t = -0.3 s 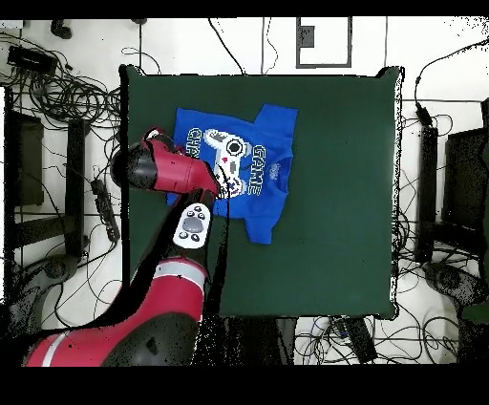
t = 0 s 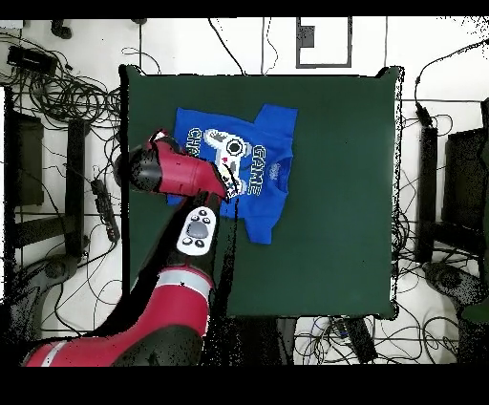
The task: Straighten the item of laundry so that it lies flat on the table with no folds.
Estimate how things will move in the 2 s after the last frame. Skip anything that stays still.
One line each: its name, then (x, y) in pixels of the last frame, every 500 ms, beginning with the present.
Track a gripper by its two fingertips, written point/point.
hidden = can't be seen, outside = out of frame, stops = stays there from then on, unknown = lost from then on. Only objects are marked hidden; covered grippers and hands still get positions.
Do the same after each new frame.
gripper: (177, 134)/(188, 145) (221, 115)/(232, 128) (243, 104)/(254, 118) (255, 102)/(266, 115) (282, 90)/(293, 104)

